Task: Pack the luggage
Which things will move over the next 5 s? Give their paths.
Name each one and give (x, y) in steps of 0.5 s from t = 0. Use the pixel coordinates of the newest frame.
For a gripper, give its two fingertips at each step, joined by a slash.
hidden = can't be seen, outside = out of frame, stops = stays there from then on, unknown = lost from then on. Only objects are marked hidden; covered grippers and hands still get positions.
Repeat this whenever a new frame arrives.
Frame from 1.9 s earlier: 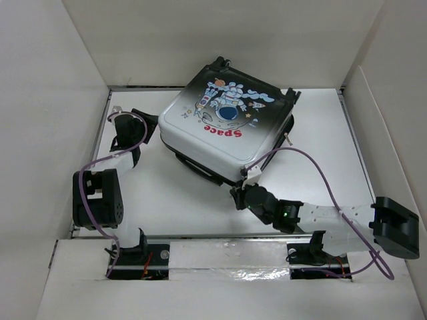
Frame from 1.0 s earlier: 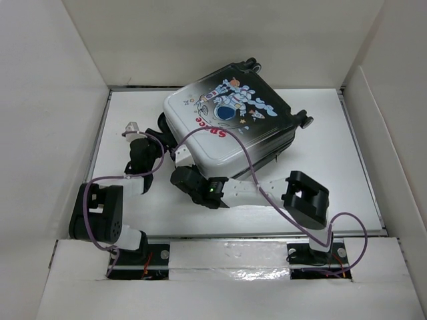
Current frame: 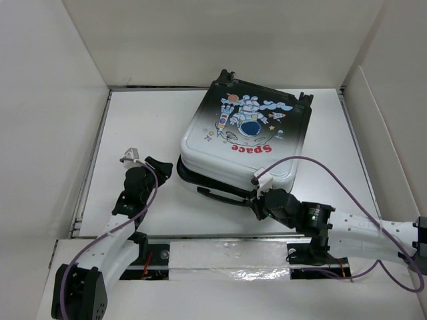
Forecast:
black and white space-print suitcase: (245, 139) (246, 140) (247, 141) (247, 141) (246, 140) (241, 137) (232, 133) (246, 135) (255, 131) (254, 129) (215, 114)
robot's left gripper: (164, 168)/(170, 163) (174, 171)/(180, 168) (172, 172)/(177, 168) (174, 168)/(181, 164) (173, 167)/(181, 163) (178, 169)/(186, 166) (202, 190)/(211, 190) (215, 176)/(225, 176) (215, 170)/(224, 170) (210, 170)/(219, 170) (215, 177)/(224, 177)
robot's right gripper: (247, 200)/(247, 199) (216, 192)/(216, 192) (179, 180)/(179, 180) (217, 155)/(217, 155) (311, 120)/(332, 127) (272, 102)/(288, 105) (243, 86)/(261, 83) (268, 126)/(275, 118) (309, 161)/(310, 161) (307, 146)/(314, 149) (271, 137)/(284, 137)

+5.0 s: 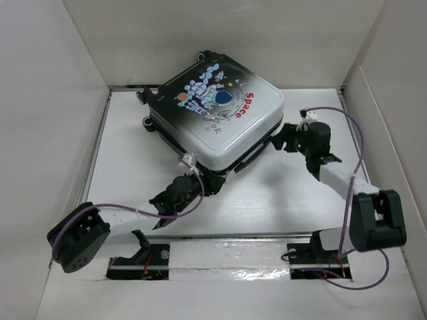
black and white space-print suitcase: (215, 114) (215, 114) (215, 114) (216, 111) (226, 110) (230, 109) (228, 110) (228, 110) (228, 110) (228, 110) (229, 114)
robot's left gripper: (215, 177)/(224, 177) (218, 177)/(226, 177) (202, 168)/(205, 168) (206, 168)/(209, 168) (229, 167)/(232, 167) (217, 163)/(232, 163) (150, 135)/(162, 124) (153, 112)/(163, 99) (153, 110)/(164, 97) (156, 105)/(163, 94) (157, 105)/(162, 96)
robot's right gripper: (271, 137)/(284, 138) (242, 183)/(250, 175) (225, 181)/(233, 171) (225, 176)/(226, 175) (242, 179)/(244, 178) (239, 176)/(242, 175) (235, 178)/(238, 176) stops

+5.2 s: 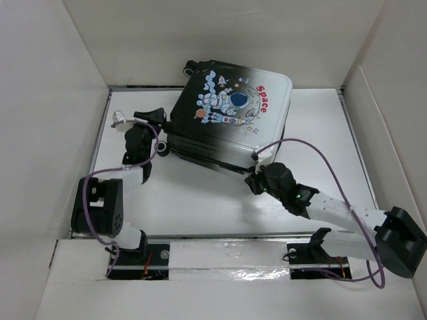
black and white space-print suitcase: (229, 116) (247, 119) (249, 120) (253, 120) (255, 123) (254, 128) (254, 130) (254, 130) (254, 130) (249, 128) (236, 120)
robot's left gripper: (158, 117)/(163, 109) (190, 141)/(196, 136) (195, 143)/(201, 139) (208, 141)/(217, 138) (213, 143)/(226, 140) (154, 125)/(168, 114) (158, 113)/(178, 113) (166, 107)/(185, 113) (176, 112)/(189, 118) (176, 114)/(191, 117) (183, 148)/(191, 147)
robot's right gripper: (246, 177)/(248, 176) (269, 161)/(272, 160) (215, 177)/(218, 175) (215, 177)/(218, 175) (222, 179)/(225, 177) (217, 194)/(219, 192) (230, 199)/(232, 197) (231, 200)/(233, 198) (231, 200)/(233, 198) (240, 193)/(242, 191) (257, 171)/(259, 170)

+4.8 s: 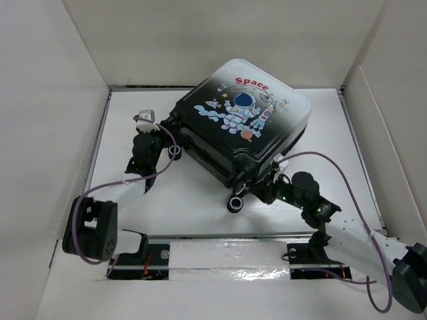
black and white space-print suitcase: (240, 125) (230, 112) (231, 114) (236, 111) (239, 110) (247, 111) (248, 114) (243, 114) (243, 114) (249, 116) (264, 123)
robot's left gripper: (163, 128)/(178, 126) (204, 162)/(206, 162) (231, 169)/(233, 170) (257, 156)/(259, 157) (256, 155)/(261, 158) (252, 154)/(269, 160) (185, 117)/(202, 116) (166, 131)/(190, 135) (178, 134)/(196, 139) (186, 138)/(197, 141) (219, 149)/(230, 151)
robot's right gripper: (249, 186)/(251, 185) (242, 174)/(244, 172) (240, 176)/(242, 175) (254, 173)/(257, 173) (250, 169)/(253, 169) (250, 169)/(254, 168) (245, 173)/(249, 172) (248, 173)/(251, 172) (248, 173)/(252, 172) (255, 172)/(259, 171) (234, 168)/(237, 167)

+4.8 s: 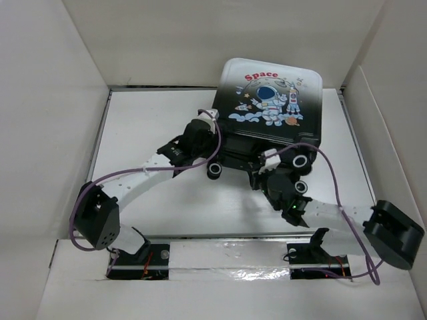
black and white space-print suitcase: (267, 119) (258, 132) (242, 122) (242, 115) stops
robot's left gripper: (213, 146)/(224, 149) (205, 159)/(214, 160) (203, 166)/(213, 165) (227, 151)/(237, 150) (207, 148)/(217, 145) (208, 152)/(215, 148) (207, 153)/(214, 149) (208, 155)/(216, 152) (206, 155)/(214, 152) (195, 153)/(207, 151) (190, 165)/(198, 164)
robot's right gripper: (245, 168)/(249, 167) (209, 173)/(211, 171) (211, 175)/(212, 172) (219, 167)/(221, 166) (197, 165)/(199, 164) (205, 181)/(216, 172) (205, 170)/(223, 155) (199, 167)/(216, 151) (197, 163)/(212, 149) (201, 159)/(212, 148) (201, 159)/(212, 149)

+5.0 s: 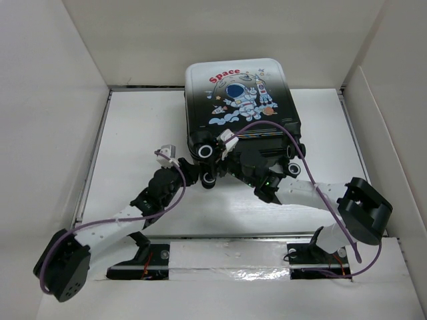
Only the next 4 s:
black and white space-print suitcase: (242, 116) (243, 116) (244, 115) (244, 115) (244, 115) (244, 115) (241, 117) (230, 126) (230, 127)
robot's left gripper: (190, 165)/(198, 164) (195, 161)/(203, 161) (200, 161)/(202, 161) (190, 160)/(192, 160) (183, 145)/(185, 145) (168, 140)/(180, 135) (141, 134)/(157, 123) (136, 131)/(153, 123) (145, 145)/(167, 142)
robot's right gripper: (201, 159)/(212, 149) (201, 159)/(212, 149) (202, 158)/(213, 148) (202, 158)/(213, 148) (204, 160)/(214, 150) (206, 158)/(216, 148) (191, 161)/(201, 151) (180, 170)/(198, 149) (269, 131)/(296, 125)

